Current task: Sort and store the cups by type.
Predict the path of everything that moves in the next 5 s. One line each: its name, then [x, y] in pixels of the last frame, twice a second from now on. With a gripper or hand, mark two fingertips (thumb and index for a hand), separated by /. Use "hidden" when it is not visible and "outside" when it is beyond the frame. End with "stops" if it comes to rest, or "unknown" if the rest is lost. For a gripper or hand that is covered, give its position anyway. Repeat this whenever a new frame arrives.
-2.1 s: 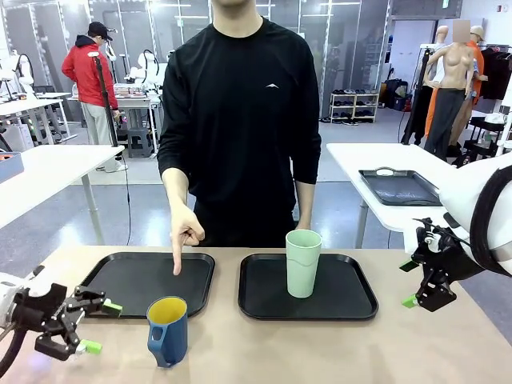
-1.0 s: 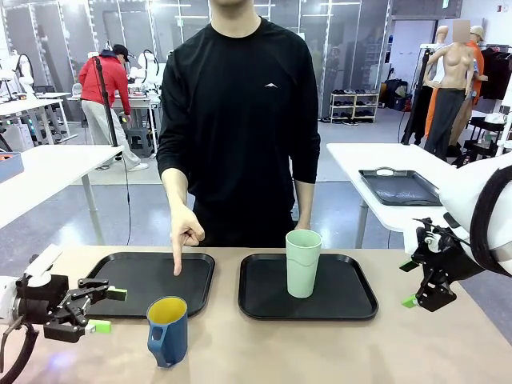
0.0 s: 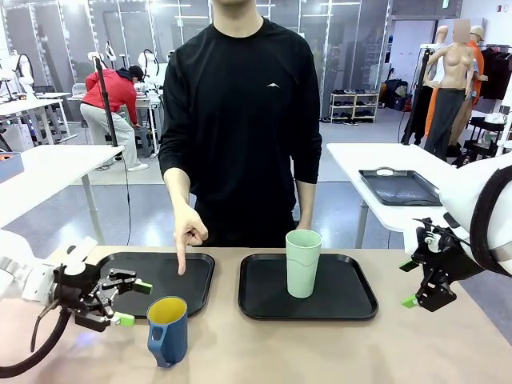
blue mug with yellow interior: [167, 331] [167, 331] [167, 331] [167, 331] [167, 331] [167, 331] [167, 331] [167, 332] [165, 326] [143, 260] [138, 241]
hand on the left: [194, 238]/[181, 274] [195, 238]/[182, 273] [196, 238]/[183, 273] [197, 238]/[184, 273] [197, 238]/[184, 274] [197, 238]/[184, 274] [196, 238]/[183, 274] [195, 236]/[182, 270] [194, 234]/[189, 238] [187, 247]/[184, 254] [186, 250]/[182, 258]
robot's left gripper: [135, 321]/[152, 291] [141, 326]/[159, 296] [141, 328]/[159, 298] [146, 333]/[166, 302] [154, 338]/[174, 308] [159, 340]/[180, 310] [165, 343]/[188, 313] [175, 341]/[189, 324] [168, 337]/[187, 313] [148, 267]/[164, 247] [144, 245]/[157, 228]

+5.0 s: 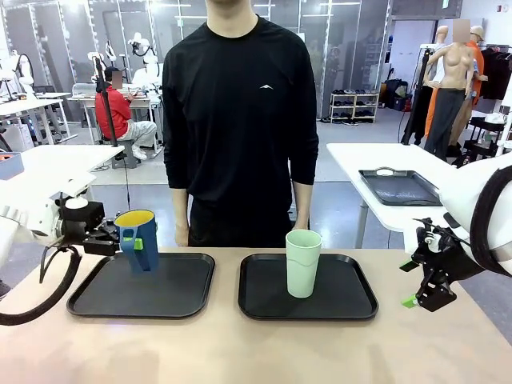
blue mug with yellow interior: [138, 241] [138, 242] [139, 244] [140, 246] [140, 248] [139, 252] [138, 254] stops
robot's left gripper: [144, 245]/[157, 228] [144, 246]/[157, 228] [146, 251]/[158, 232] [147, 250]/[156, 234] [147, 254]/[154, 238] [147, 256]/[155, 240] [144, 260]/[152, 245] [141, 261]/[151, 244] [137, 265]/[147, 247] [128, 265]/[137, 247] [111, 265]/[118, 247]

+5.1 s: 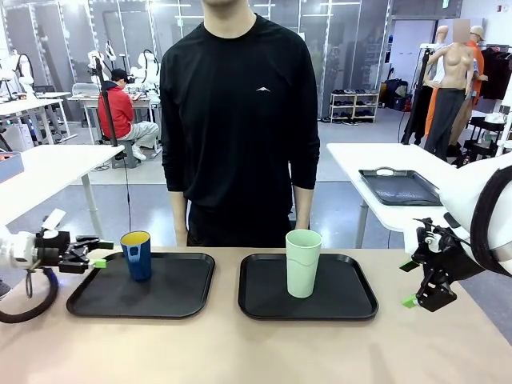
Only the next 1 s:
robot's left gripper: [105, 263]/[112, 245] [95, 253]/[97, 234] [94, 254]/[94, 234]

